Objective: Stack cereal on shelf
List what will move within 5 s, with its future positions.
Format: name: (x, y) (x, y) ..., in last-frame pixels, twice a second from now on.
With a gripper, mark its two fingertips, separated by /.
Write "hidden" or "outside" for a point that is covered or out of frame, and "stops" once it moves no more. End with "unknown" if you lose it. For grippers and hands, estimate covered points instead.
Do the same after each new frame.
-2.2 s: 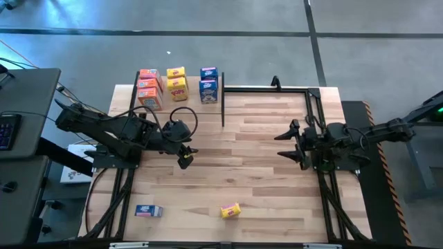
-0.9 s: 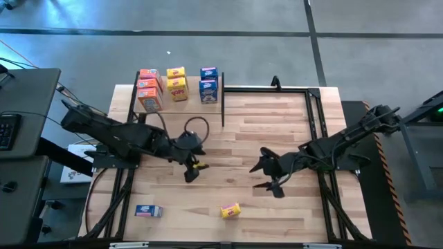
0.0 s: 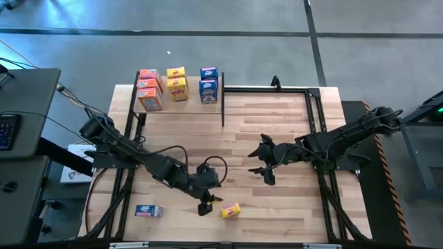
robot's left gripper: (220, 186)/(222, 199) (227, 191)/(227, 205) (228, 191)/(229, 205) (226, 181)/(229, 195) (227, 189)/(230, 202) (226, 193)/(229, 207) (226, 196)/(229, 210) (227, 203)/(229, 216) (226, 203)/(229, 217) (227, 206)/(228, 213) (225, 206)/(226, 214)

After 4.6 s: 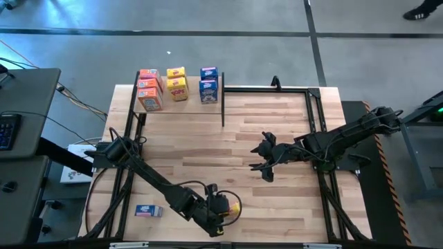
yellow cereal box: (230, 210) (226, 205) (215, 178) (201, 146) (195, 133) (192, 126) (189, 118) (186, 113) (182, 109) (179, 104) (178, 107)
robot's left gripper: (227, 206)/(228, 213) (223, 202)/(224, 210) (213, 175)/(213, 183) (199, 142)/(200, 150) (187, 127)/(189, 134) (187, 123)/(189, 131) (185, 113)/(187, 120) (177, 103)/(179, 110) (176, 100)/(177, 107) stops
robot's right gripper: (249, 165)/(251, 153) (249, 165)/(251, 153) (249, 165)/(251, 153) (249, 165)/(251, 153) (245, 157)/(247, 144) (251, 135)/(253, 122) (253, 122)/(257, 111) stops

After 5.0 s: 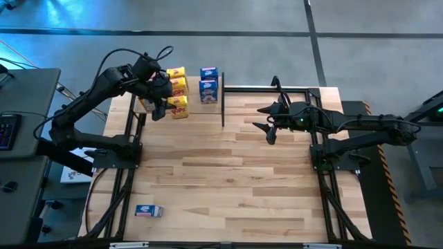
yellow cereal box: (178, 107) (177, 102) (178, 100) stops
robot's left gripper: (175, 100)/(176, 107) (176, 96)/(176, 102) (176, 95)/(176, 101) (175, 93)/(175, 99) (174, 92)/(175, 100) (171, 89)/(172, 99) (158, 90)/(161, 100) (153, 116)/(155, 125) (159, 140)/(160, 149) (160, 161)/(161, 171) (151, 180)/(153, 191)

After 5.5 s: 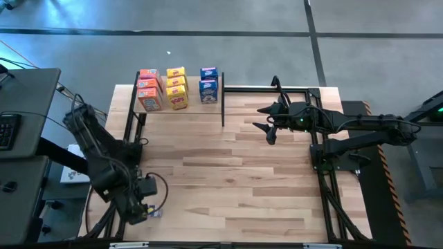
robot's left gripper: (146, 193)/(148, 208) (144, 204)/(145, 219) (147, 204)/(148, 219) (146, 205)/(147, 220) (148, 202)/(149, 217) stops

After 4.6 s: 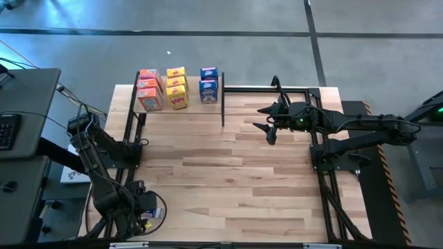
blue cereal box: (151, 212) (151, 213) (151, 213) (153, 213) (162, 208) (177, 190) (192, 164) (198, 145) (198, 141) stops
robot's left gripper: (147, 200)/(147, 219) (148, 200)/(148, 219) (149, 202)/(149, 218) (151, 207)/(151, 217) (160, 205)/(160, 214) (175, 189)/(175, 197) (190, 160)/(190, 168) (195, 137)/(195, 144) stops

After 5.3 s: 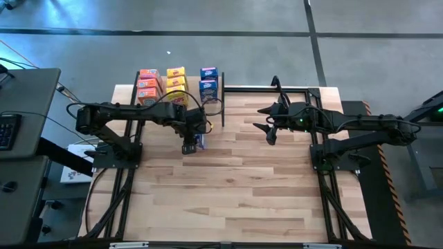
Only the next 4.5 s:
robot's left gripper: (195, 135)/(196, 143) (195, 137)/(196, 144) (195, 136)/(196, 145) (193, 134)/(194, 145) (189, 135)/(187, 147) (181, 140)/(180, 152) (182, 144)/(180, 156) stops

